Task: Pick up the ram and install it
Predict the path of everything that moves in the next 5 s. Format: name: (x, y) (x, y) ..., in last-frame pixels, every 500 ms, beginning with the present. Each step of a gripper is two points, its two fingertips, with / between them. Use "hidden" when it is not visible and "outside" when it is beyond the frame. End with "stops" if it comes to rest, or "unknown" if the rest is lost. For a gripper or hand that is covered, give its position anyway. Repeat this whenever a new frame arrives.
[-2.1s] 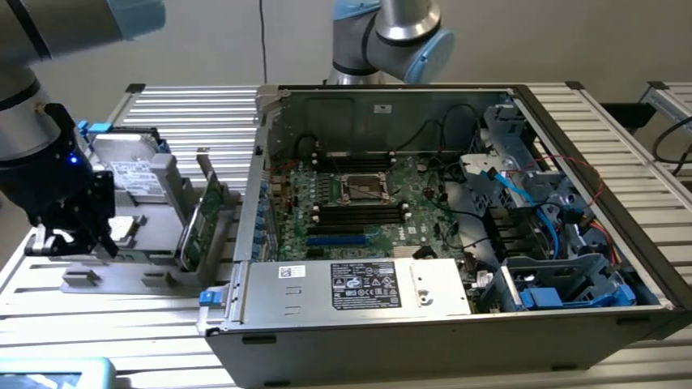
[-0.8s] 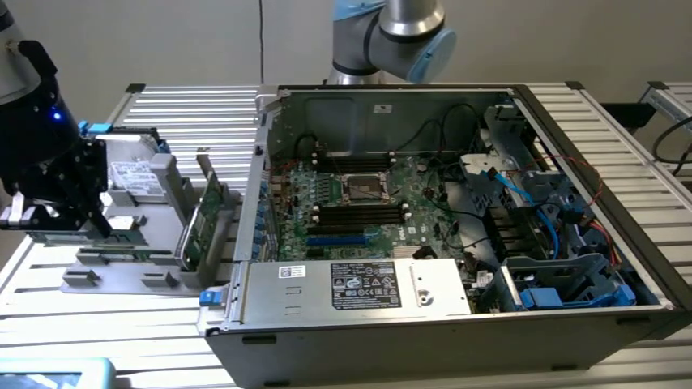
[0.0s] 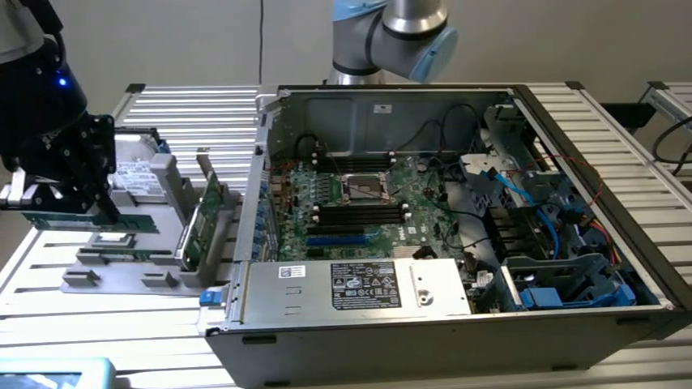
green RAM stick: (91, 223) (101, 213) (110, 204) (120, 195) (130, 186) (150, 183) (172, 183) (192, 183) (215, 183) (240, 184) (267, 184)
gripper: (109, 221)/(108, 223) (115, 208)/(114, 210) (122, 194)/(121, 196) (133, 184)/(132, 186) (153, 182)/(152, 184) (173, 182)/(173, 184) (197, 181)/(196, 183) (216, 181)/(215, 182) (240, 181)/(240, 183) (265, 182)/(265, 183) (289, 182)/(289, 184)

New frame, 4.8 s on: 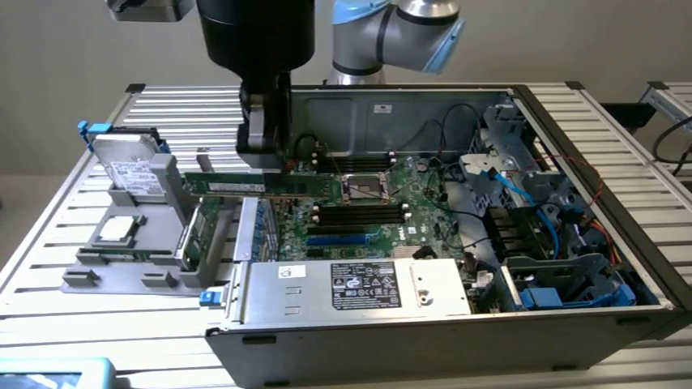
green RAM stick: (258, 185) (281, 184) (304, 182) (327, 178) (336, 171) (345, 164) (354, 156) (359, 151) stops
gripper: (280, 182)/(279, 184) (304, 182)/(303, 184) (326, 179)/(326, 181) (346, 176)/(346, 178) (361, 169)/(361, 171) (370, 160)/(370, 162) (374, 153)/(374, 154) (375, 148)/(375, 149) (377, 147)/(377, 148) (378, 149)/(378, 151) (377, 153)/(378, 155)

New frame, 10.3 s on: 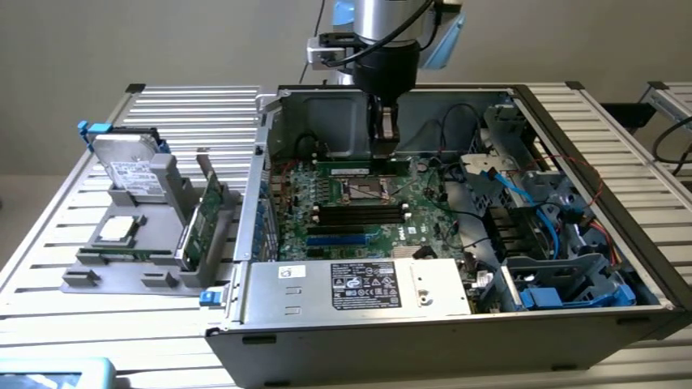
green RAM stick: (363, 170) (363, 174) (364, 177) (364, 179) (364, 180) (364, 181) (364, 182) (364, 183) (364, 184) (364, 187) (363, 190)
gripper: (377, 167)/(377, 168) (377, 171)/(377, 172) (377, 173)/(377, 175) (377, 176)/(377, 177) (377, 178)/(377, 179) (377, 178)/(377, 179) (377, 179)/(377, 180) (377, 180)/(377, 181) (377, 181)/(377, 182) (377, 184)/(377, 185) (376, 187)/(377, 188)

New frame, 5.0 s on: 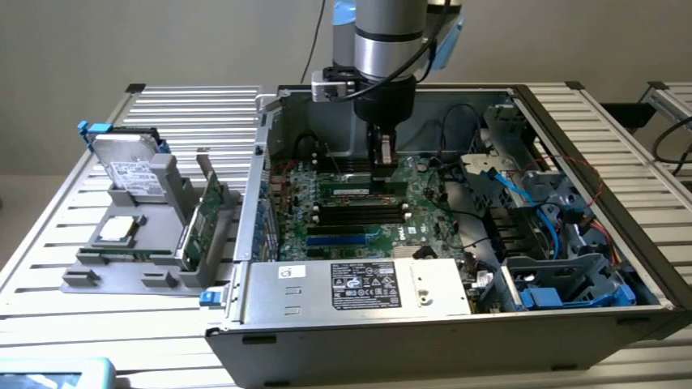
green RAM stick: (363, 190) (363, 193) (363, 195) (363, 196) (363, 197) (363, 198) (363, 198) (363, 200) stops
gripper: (376, 187)/(377, 188) (376, 189)/(376, 190) (376, 192)/(376, 193) (376, 194)/(376, 195) (376, 195)/(376, 196) (376, 195)/(376, 196) (376, 196)/(376, 197) stops

